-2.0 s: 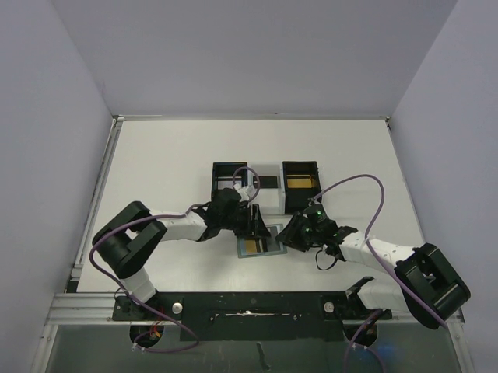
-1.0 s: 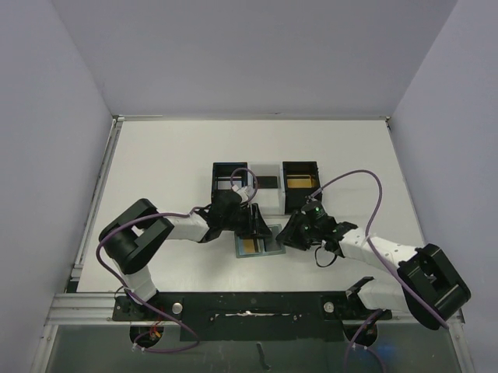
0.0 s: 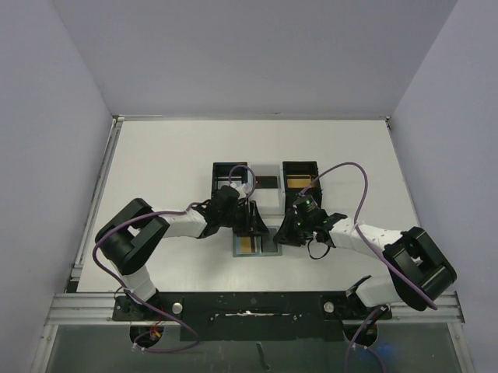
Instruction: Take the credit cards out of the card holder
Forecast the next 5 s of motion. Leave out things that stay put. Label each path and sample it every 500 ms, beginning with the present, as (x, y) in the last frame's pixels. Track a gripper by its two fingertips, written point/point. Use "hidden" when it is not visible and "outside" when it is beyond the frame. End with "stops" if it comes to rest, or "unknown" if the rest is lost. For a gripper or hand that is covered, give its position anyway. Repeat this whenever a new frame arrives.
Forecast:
black credit card: (268, 240) (265, 239) (265, 239) (265, 239) (265, 237) (266, 235) (265, 236) (264, 237) (262, 237) (260, 237) (257, 237)
gold credit card: (248, 241) (244, 241) (244, 241) (244, 241) (244, 235) (245, 230) (244, 232) (244, 234) stops
robot's left gripper: (261, 233)/(268, 232) (257, 234)/(265, 233) (255, 233)/(262, 232) (258, 235)/(264, 234) (260, 230)/(260, 230) (263, 226)/(263, 226) (262, 233)/(264, 233) (263, 236)/(265, 235) (261, 237)/(261, 237) (260, 236)/(260, 236) (255, 236)/(255, 236)

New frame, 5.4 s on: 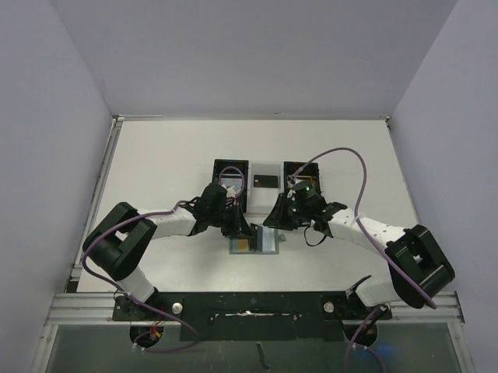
black credit card: (255, 237) (255, 237) (253, 235) (248, 230) (243, 225) (239, 219) (244, 210) (248, 214) (248, 214) (254, 211) (265, 205)
robot's left gripper: (254, 236)/(254, 236) (256, 236)/(256, 236) (252, 236)/(252, 236) (241, 230)/(241, 230) (231, 228)/(231, 228) (236, 219)/(236, 219) (241, 211)/(241, 211) (242, 216)/(242, 216) (243, 215)/(243, 215) (240, 215)/(243, 218) (210, 202)/(224, 204)
robot's right gripper: (264, 224)/(266, 225) (262, 237)/(264, 238) (266, 237)/(268, 237) (258, 229)/(261, 229) (256, 236)/(259, 237) (254, 205)/(271, 208) (260, 203)/(273, 201) (252, 210)/(255, 208) (251, 213)/(251, 213) (256, 211)/(256, 211) (269, 205)/(269, 205)

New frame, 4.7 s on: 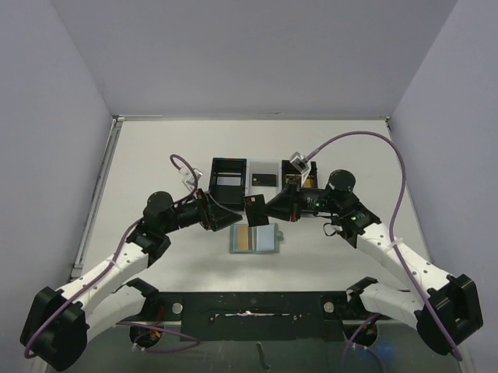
black credit card: (256, 210) (268, 203) hidden hidden hidden (263, 180) stops
robot's left gripper: (235, 212)/(241, 215) (202, 201)/(218, 202) (168, 198)/(186, 193) (164, 197)/(182, 192) (163, 196)/(181, 192) (161, 196)/(179, 191) (161, 196)/(179, 191) (162, 196)/(180, 191) (163, 196)/(181, 192) (165, 197)/(183, 193) (167, 199)/(185, 194)
robot's right gripper: (260, 210)/(260, 210) (271, 204)/(271, 204) (278, 198)/(278, 198) (267, 182)/(267, 182) (263, 176)/(263, 176) (266, 174)/(266, 174) (266, 177)/(266, 175) (267, 185)/(268, 178) (264, 173)/(268, 164) (267, 163)/(282, 154) (262, 195)/(279, 195)

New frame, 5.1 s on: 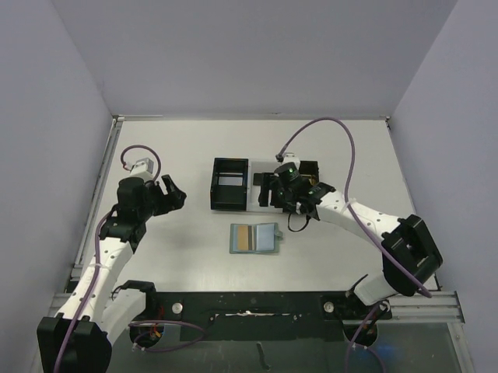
robot's left gripper: (167, 199)/(185, 194) (169, 201)/(187, 196) (166, 204)/(185, 197) (178, 204)/(192, 199) (203, 213)/(214, 209) (222, 222)/(229, 219) (238, 229)/(243, 228) (240, 233)/(243, 233) (239, 233)/(241, 233) stops
robot's right gripper: (260, 199)/(278, 200) (254, 212)/(279, 217) (251, 213)/(270, 220) (244, 222)/(261, 229) (249, 230)/(261, 236) (247, 228)/(256, 233) (250, 234)/(254, 237) (252, 236)/(254, 238) (254, 236)/(254, 236) (256, 235)/(256, 235) (251, 234)/(253, 236)

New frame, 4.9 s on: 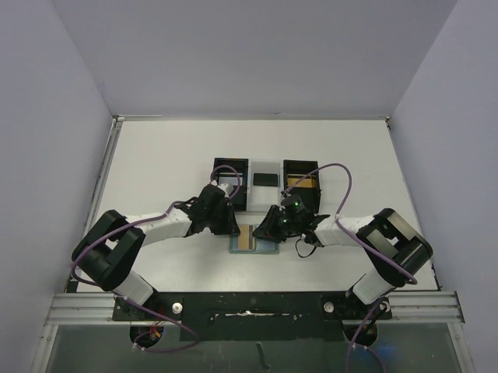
robot's left gripper: (238, 233)/(239, 232) (236, 234)/(238, 234) (234, 236)/(239, 235) (235, 240)/(243, 240) (239, 241)/(241, 242) (239, 241)/(240, 241) (239, 241)/(240, 241) (239, 239)/(245, 239) stops

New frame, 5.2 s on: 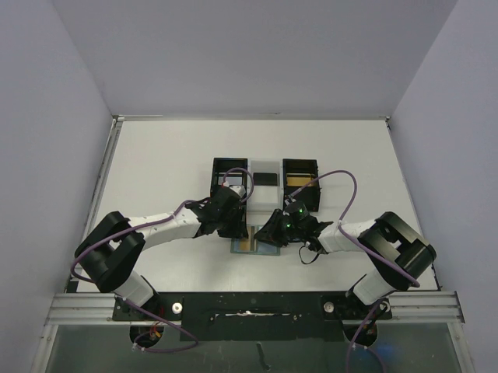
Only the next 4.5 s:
gold credit card: (247, 239) (249, 239) (252, 239) (255, 240) (254, 240) (254, 240) (254, 239) (259, 239) stops
robot's left gripper: (241, 236)/(247, 236) (244, 238)/(246, 238) (244, 236)/(246, 236) (241, 235)/(248, 235) (252, 238)/(257, 238) (250, 239)/(254, 240) (248, 238)/(253, 238) (252, 239)/(255, 239) stops
robot's right gripper: (255, 237)/(257, 239) (256, 238)/(256, 239) (260, 237)/(260, 237) (264, 240)/(264, 240) (262, 240)/(262, 240) (260, 237)/(262, 240) (263, 239)/(263, 239) stops

